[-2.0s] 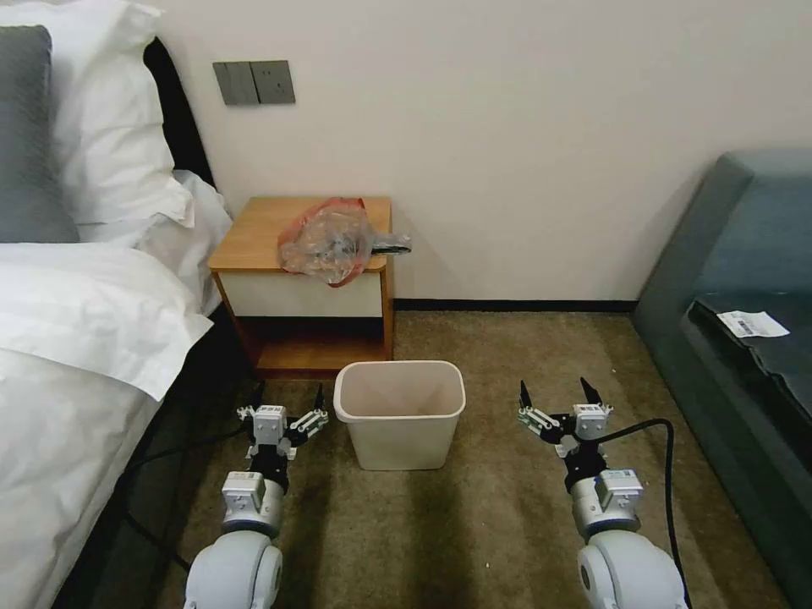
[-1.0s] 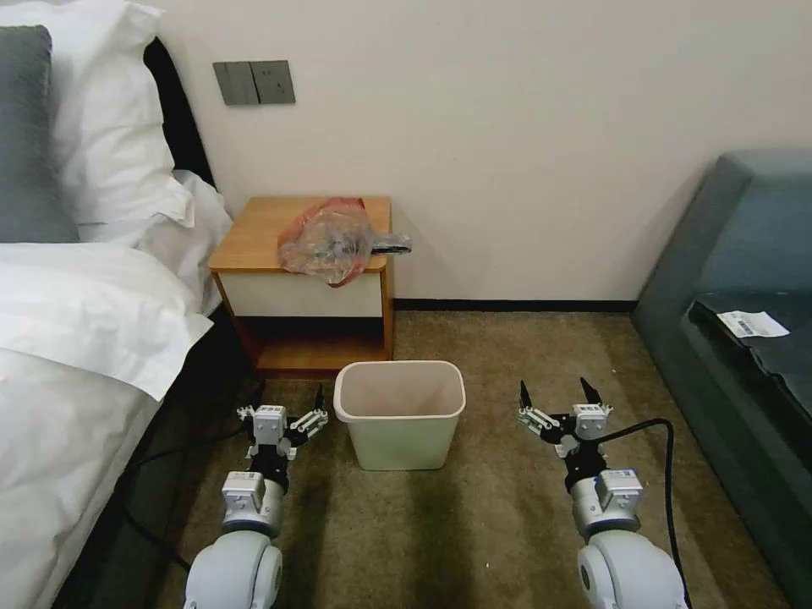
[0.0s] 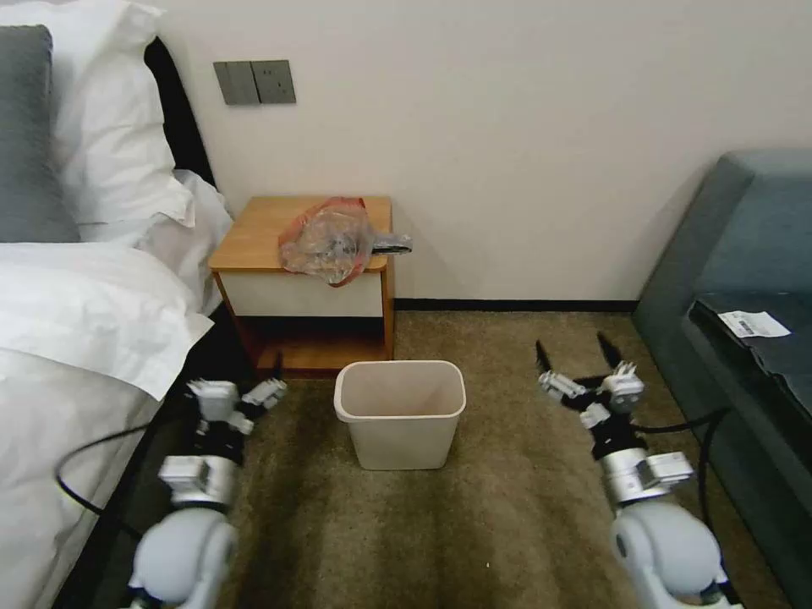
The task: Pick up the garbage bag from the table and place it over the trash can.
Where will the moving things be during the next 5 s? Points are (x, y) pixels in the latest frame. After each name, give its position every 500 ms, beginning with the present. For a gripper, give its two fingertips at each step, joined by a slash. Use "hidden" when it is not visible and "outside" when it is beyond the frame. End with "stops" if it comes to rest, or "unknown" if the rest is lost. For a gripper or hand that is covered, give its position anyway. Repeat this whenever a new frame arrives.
robot's left gripper: (218, 352)/(278, 352) (166, 317)/(231, 313) (229, 325)/(283, 327) (221, 337)/(276, 334) (226, 340)/(281, 337) (234, 345)/(289, 342) (234, 345)/(289, 342) (248, 351)/(302, 349) (265, 356)/(319, 356) stops
robot's right gripper: (601, 337)/(541, 343) (586, 321)/(528, 331) (522, 293)/(473, 305) (457, 271)/(413, 278) (449, 248)/(407, 268) (421, 221)/(391, 256) (424, 219)/(401, 257) (420, 217)/(399, 256) (408, 222)/(396, 247) (399, 240)/(397, 244) (397, 241)/(397, 241)

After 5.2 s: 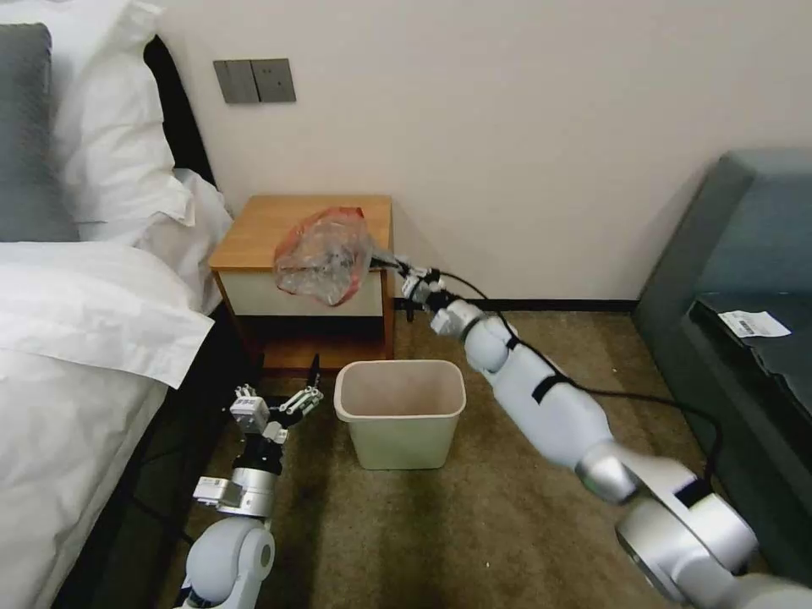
translucent garbage bag with red rim: (329, 256) (336, 298) (342, 340) (332, 344) (323, 343) (332, 355) (340, 382) (346, 392) (351, 389) stops
robot's left gripper: (262, 355)/(315, 355) (227, 335)/(283, 330) (233, 341)/(289, 335) (240, 340)/(295, 335) (245, 344)/(299, 339) (251, 346)/(304, 341) (262, 348)/(315, 344) (268, 351)/(321, 348) (270, 352)/(323, 350) (271, 353)/(324, 351) (284, 369)/(333, 367)
robot's right gripper: (395, 263)/(395, 263) (395, 295)/(395, 295) (395, 344)/(395, 344) (380, 332)/(380, 333) (357, 308)/(357, 308) (363, 308)/(363, 308) (403, 361)/(403, 361) (402, 376)/(402, 376) (415, 372)/(415, 372) (425, 370)/(418, 380) (446, 357)/(424, 393)

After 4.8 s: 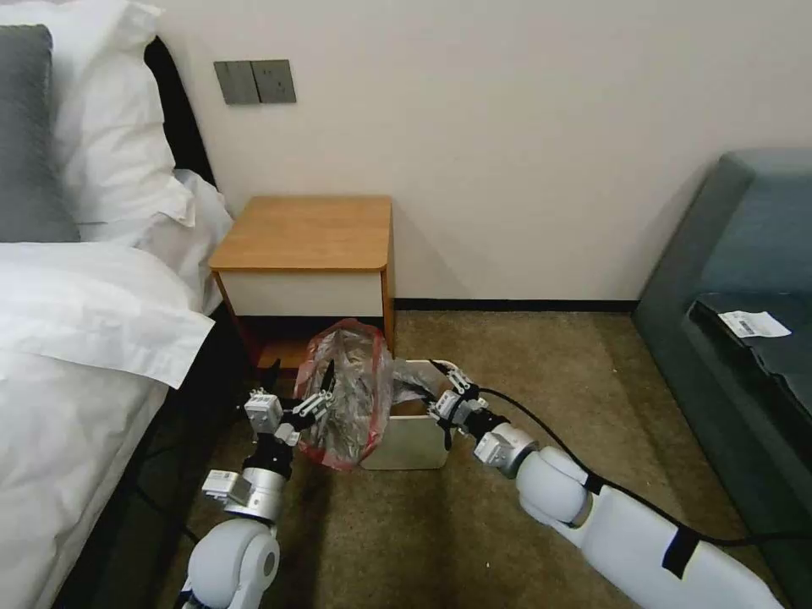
robot's left gripper: (280, 363)/(332, 363) (297, 377)/(344, 374) (309, 381)/(354, 380) (317, 384)/(359, 382) (315, 389)/(355, 385) (319, 390)/(359, 383) (322, 389)/(359, 381) (319, 395)/(357, 390) (314, 392)/(354, 386) (320, 403)/(358, 397) (335, 400)/(350, 398)
robot's right gripper: (434, 361)/(419, 386) (449, 350)/(424, 394) (448, 343)/(426, 389) (462, 344)/(439, 391) (475, 342)/(450, 390) (491, 342)/(463, 389) (508, 349)/(478, 395) (515, 352)/(484, 397) (519, 352)/(487, 398) (519, 354)/(487, 400) (526, 351)/(492, 396)

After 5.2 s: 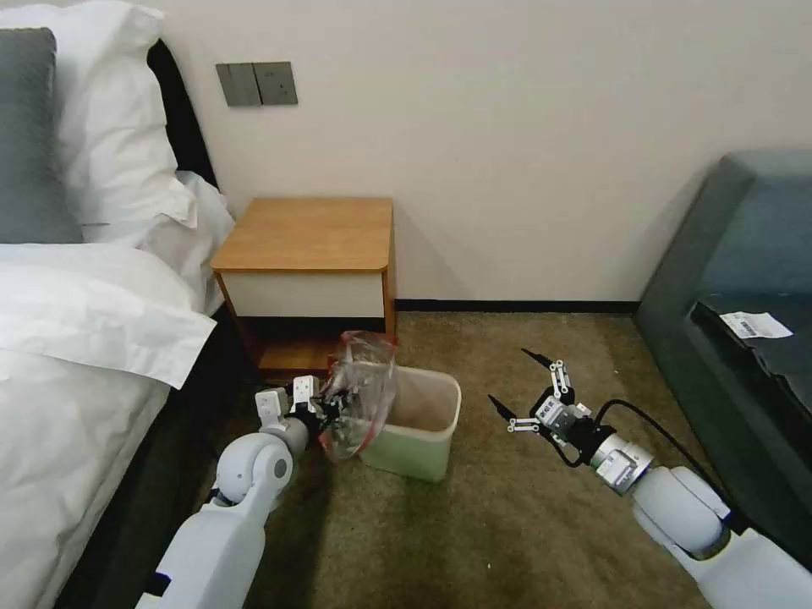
translucent garbage bag with red rim: (359, 397) (350, 400) (334, 386) (324, 374) (326, 379) (323, 380) (321, 378) (320, 377) (329, 374) (341, 371) (354, 368)
beige trash can: (397, 419) (389, 415) (374, 387) (365, 365) (365, 371) (362, 372) (357, 367) (356, 366) (357, 367) (358, 363) (359, 357)
robot's left gripper: (338, 401)/(345, 400) (331, 404)/(336, 403) (309, 381)/(315, 379) (299, 362)/(306, 360) (299, 362)/(306, 361) (294, 367)/(301, 366) (290, 360)/(297, 359) (290, 362)/(297, 361) (286, 367)/(294, 366) (274, 361)/(282, 359) (271, 351)/(279, 348)
robot's right gripper: (526, 351)/(492, 395) (524, 350)/(491, 395) (507, 331)/(458, 365) (424, 319)/(375, 346) (388, 323)/(342, 349) (386, 319)/(349, 338) (371, 322)/(359, 329) (363, 327)/(363, 327) (395, 313)/(395, 313) (439, 307)/(438, 307) (453, 311)/(453, 311)

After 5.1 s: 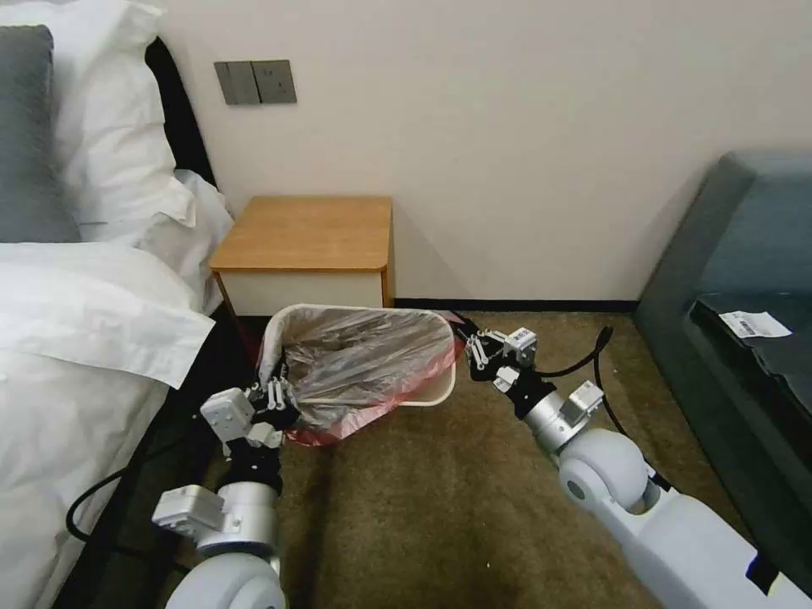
translucent garbage bag with red rim: (357, 368) (345, 354) (333, 340) (326, 330) (332, 339) stops
beige trash can: (359, 355) (346, 343) (333, 331) (326, 322) (332, 330) stops
robot's left gripper: (267, 349)/(275, 346) (257, 349)/(263, 344) (263, 346)/(268, 341) (260, 351)/(265, 347) (265, 353)/(270, 349) (258, 345)/(264, 341) stops
robot's right gripper: (453, 315)/(453, 315) (439, 329)/(439, 329) (438, 342)/(437, 342) (450, 333)/(432, 344) (442, 334)/(408, 339) (417, 343)/(380, 340) (418, 338)/(381, 335) (415, 339)/(378, 336) (408, 336)/(370, 334) (392, 328)/(365, 327) (391, 320)/(386, 320)

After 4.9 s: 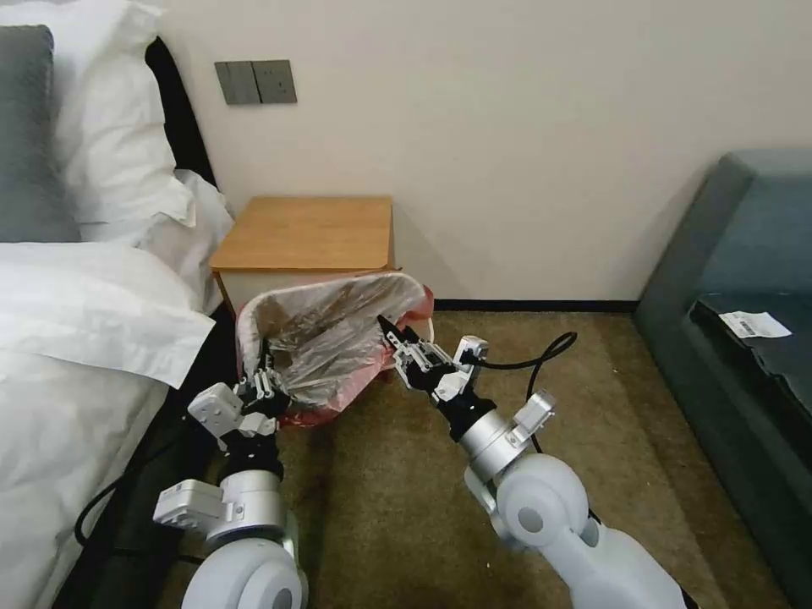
translucent garbage bag with red rim: (331, 344) (331, 339) (330, 334) (331, 328) (342, 324) (362, 331) (374, 339) (380, 349) (379, 344) (372, 334) (362, 326)
beige trash can: (335, 332) (332, 329) (330, 326) (327, 322) (333, 320) (359, 330) (373, 338) (380, 346) (378, 339) (371, 328) (361, 321)
robot's left gripper: (255, 344)/(261, 341) (248, 343)/(254, 339) (245, 342)/(251, 338) (238, 338)/(244, 334) (254, 341)/(259, 336) (293, 367)/(298, 362) (306, 374)/(310, 369) (305, 371)/(310, 364) (301, 362)/(304, 356) (292, 358)/(295, 352) (276, 336)/(280, 331)
robot's right gripper: (392, 320)/(383, 320) (395, 321)/(395, 321) (421, 335)/(421, 335) (426, 340)/(425, 340) (439, 332)/(439, 332) (448, 320)/(448, 320) (457, 332)/(457, 332) (466, 352)/(466, 352) (467, 360)/(466, 360) (469, 357)/(467, 357) (486, 353)/(453, 360)

